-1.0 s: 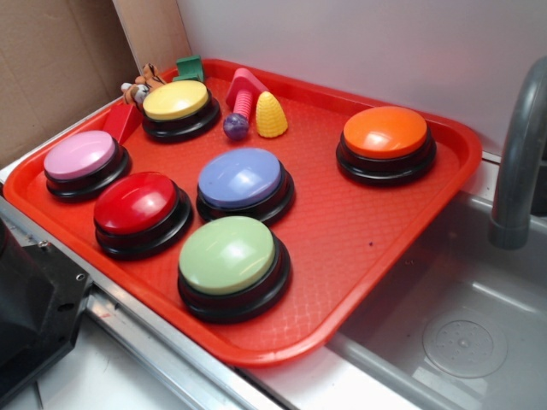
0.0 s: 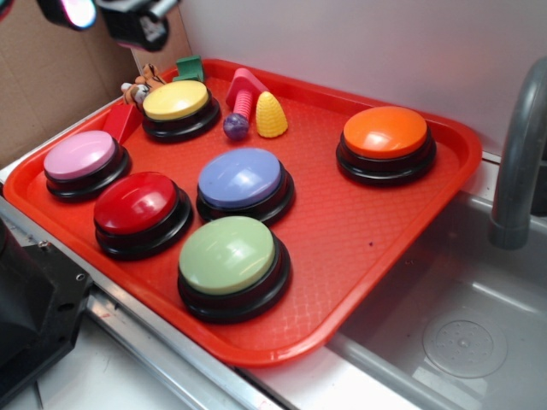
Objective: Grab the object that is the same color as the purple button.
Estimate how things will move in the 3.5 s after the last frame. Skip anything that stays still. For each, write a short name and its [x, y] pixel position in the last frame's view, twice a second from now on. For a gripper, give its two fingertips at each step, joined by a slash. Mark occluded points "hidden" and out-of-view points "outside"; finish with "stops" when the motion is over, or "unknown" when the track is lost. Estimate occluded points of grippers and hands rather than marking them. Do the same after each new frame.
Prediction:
small purple ball: [236, 126] [236, 126] [236, 126] [236, 126] [235, 120] [234, 102] [232, 85] [231, 72]
robot's right gripper: [86, 31]/[143, 45] [160, 77]/[220, 87] [184, 112]/[239, 123] [206, 128]/[259, 138] [216, 130]/[268, 141] [228, 130]/[268, 137] [226, 126]/[258, 133] [220, 58]/[253, 66]

